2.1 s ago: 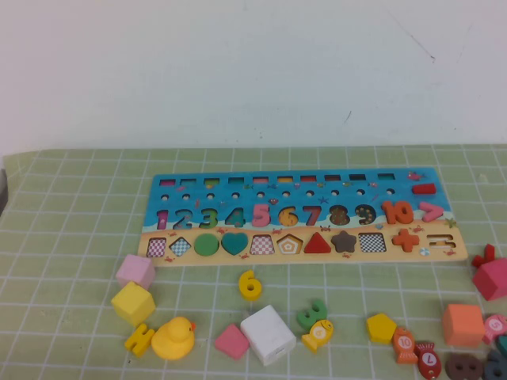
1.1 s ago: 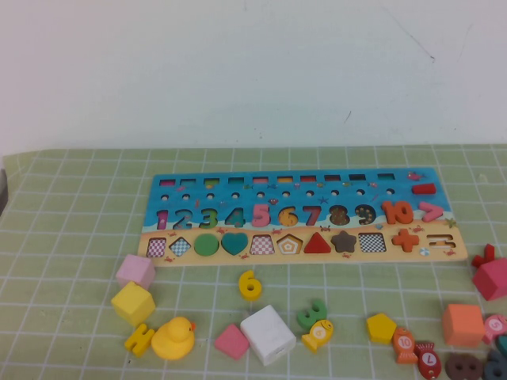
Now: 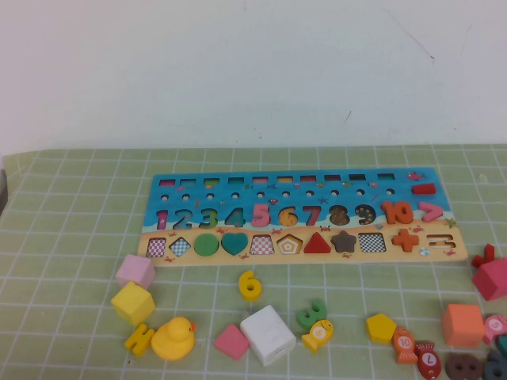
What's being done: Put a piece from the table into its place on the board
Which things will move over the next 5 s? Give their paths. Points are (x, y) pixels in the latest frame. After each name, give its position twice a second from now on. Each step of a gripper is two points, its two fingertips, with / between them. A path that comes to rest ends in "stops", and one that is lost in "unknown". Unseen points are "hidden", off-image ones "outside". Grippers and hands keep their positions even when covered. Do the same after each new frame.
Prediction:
robot's left gripper: outside outside outside (2, 276)/(2, 276) (161, 233)/(161, 233) (253, 226)/(253, 226) (222, 254)/(237, 257) (232, 257)/(255, 260) (222, 241)/(237, 247) (228, 266)/(253, 269) (233, 266)/(259, 266)

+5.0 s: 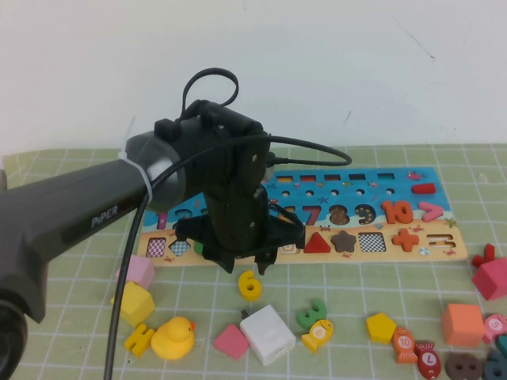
yellow number 6 piece: (250, 285) (250, 285) (250, 285) (250, 286) (248, 286) (246, 287) (263, 238) (286, 200) (287, 210) stops
robot's left gripper: (233, 266)/(259, 266) (239, 281)/(264, 283) (235, 288)/(261, 290) (245, 283)/(270, 278) (235, 281)/(260, 276) (233, 288)/(256, 285) (253, 238)/(273, 237) (279, 197)/(297, 198) (280, 203)/(298, 205) (281, 212)/(299, 212) (279, 213)/(297, 214)

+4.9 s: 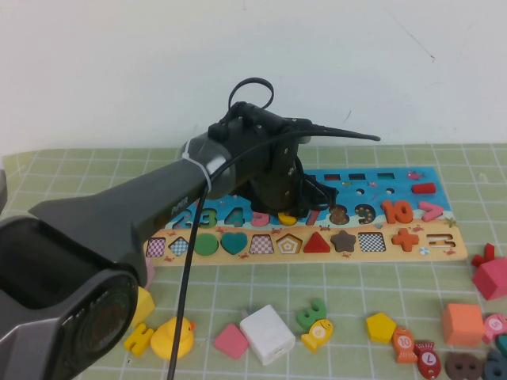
robot's left gripper: (279, 211)/(297, 212) (279, 215)/(297, 216) (278, 216)/(297, 217) (277, 191)/(306, 193) (303, 198)/(304, 198) (305, 202)/(305, 202) (305, 212)/(305, 212) (300, 206)/(300, 206) (301, 200)/(301, 200) (287, 197)/(287, 197) (206, 73)/(206, 73)

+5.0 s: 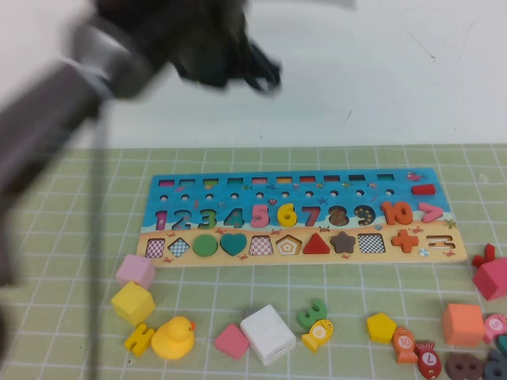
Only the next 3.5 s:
robot's left gripper: (206, 73)/(206, 73) outside outside outside outside outside outside outside

